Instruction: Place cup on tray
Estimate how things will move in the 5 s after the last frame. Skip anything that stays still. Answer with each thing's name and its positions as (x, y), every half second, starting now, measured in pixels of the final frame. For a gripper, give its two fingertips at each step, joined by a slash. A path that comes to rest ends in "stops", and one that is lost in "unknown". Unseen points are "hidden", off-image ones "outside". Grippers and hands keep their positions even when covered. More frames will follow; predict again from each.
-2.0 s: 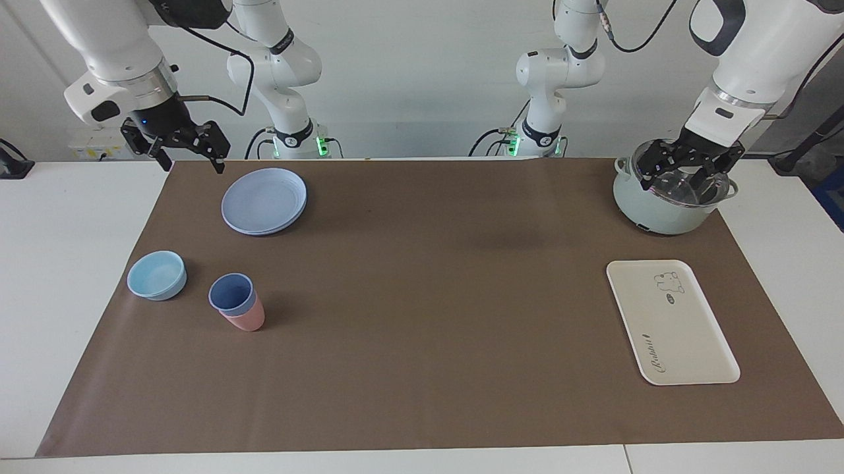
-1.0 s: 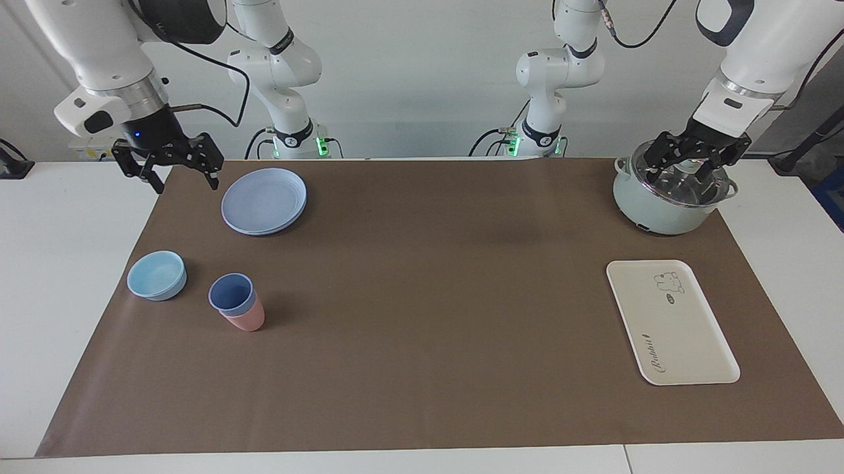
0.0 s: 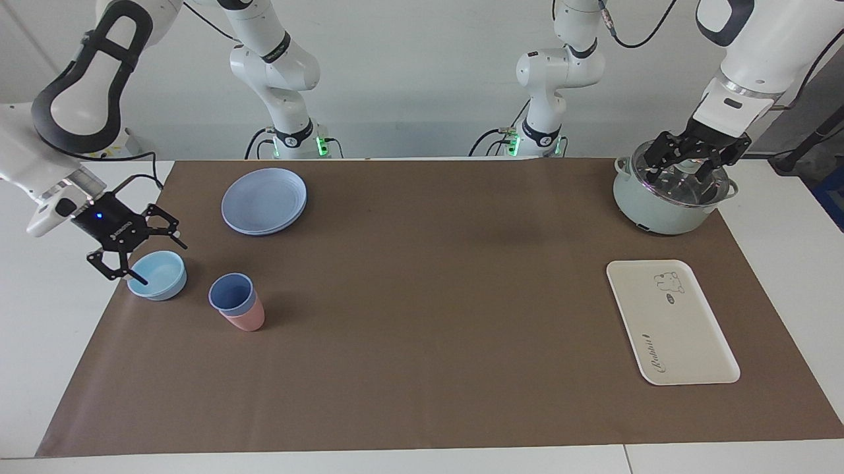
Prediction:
blue cup: (235, 299) (235, 299) (235, 299) (235, 299) (235, 299) (235, 299) (232, 303) (234, 291) (262, 274) (324, 257) (363, 244)
pink cup: (240, 307) (240, 307) (240, 307) (240, 307) (240, 307) (240, 307) (237, 310) (237, 295) (261, 273) (318, 255) (355, 243)
robot's left gripper: (653, 179)/(699, 178) (653, 179)/(699, 178) (653, 179)/(699, 178) (653, 179)/(699, 178) (653, 179)/(699, 178) (651, 178)/(697, 177) (651, 178)/(697, 177) (651, 180)/(696, 179) (601, 202)/(634, 203) (503, 260)/(525, 254) (418, 252)/(442, 248)
robot's right gripper: (148, 283)/(185, 250) (190, 303)/(219, 269) (209, 314)/(236, 281) (220, 320)/(247, 287) (228, 323)/(255, 291) (232, 325)/(259, 293) (233, 327)/(258, 299) (229, 319)/(257, 290) (246, 292)/(278, 266) (305, 269)/(340, 249) (338, 255)/(369, 237)

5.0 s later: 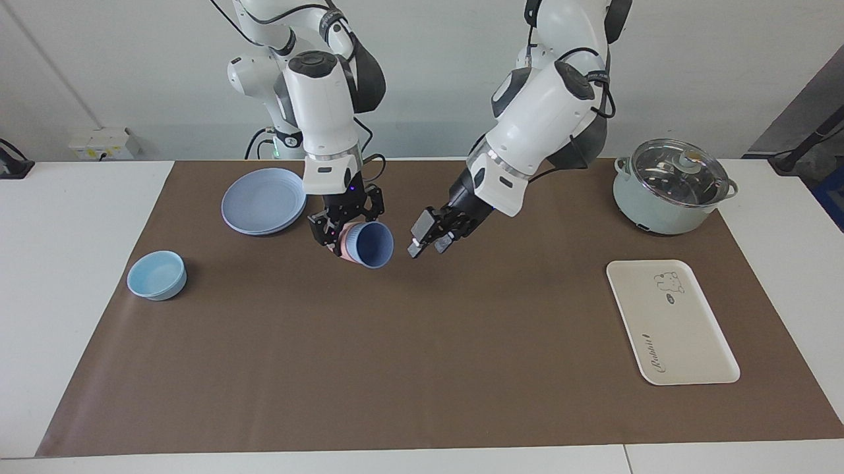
blue cup: (365, 244) (373, 236) (373, 237) (380, 237) (402, 241) (477, 259) (624, 291) (699, 280) (721, 283) (703, 301) (703, 304)
pink cup: (357, 242) (359, 234) (357, 234) (358, 234) (359, 237) (357, 240) (344, 247) (303, 264) (258, 286) (243, 299) (240, 305)
robot's left gripper: (414, 253)/(439, 249) (395, 255)/(418, 250) (391, 241)/(408, 238) (389, 232)/(394, 231) (394, 233)/(397, 232) (487, 264)/(489, 263) (647, 288)/(649, 287) (718, 276)/(721, 275) (736, 282)/(738, 282) (717, 300)/(726, 298) (703, 299)/(740, 294)
robot's right gripper: (339, 254)/(370, 237) (349, 247)/(377, 230) (349, 248)/(376, 231) (352, 246)/(379, 229) (352, 247)/(380, 230) (350, 251)/(378, 234) (330, 260)/(362, 243) (286, 281)/(320, 257) (246, 307)/(277, 277) (235, 318)/(265, 289) (228, 321)/(257, 293)

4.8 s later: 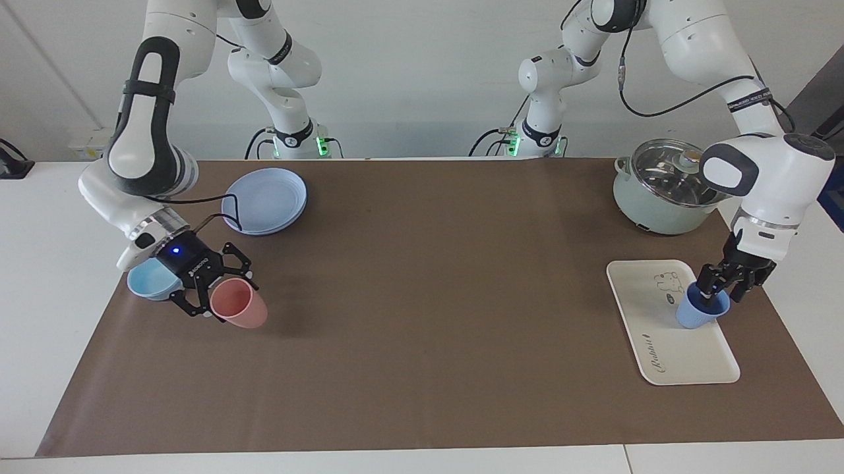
robot's left gripper: (707, 304)/(735, 300) (700, 276)/(741, 273) (649, 242)/(694, 238) (643, 190)/(688, 184) (632, 185)/(676, 183) (629, 182)/(671, 180) (634, 179)/(678, 175) (643, 179)/(685, 175) stops
robot's right gripper: (228, 321)/(258, 292) (235, 325)/(262, 298) (241, 326)/(267, 299) (237, 326)/(267, 295) (230, 312)/(261, 280) (201, 288)/(240, 258) (202, 256)/(249, 237) (191, 201)/(237, 202) (172, 177)/(219, 179) stops

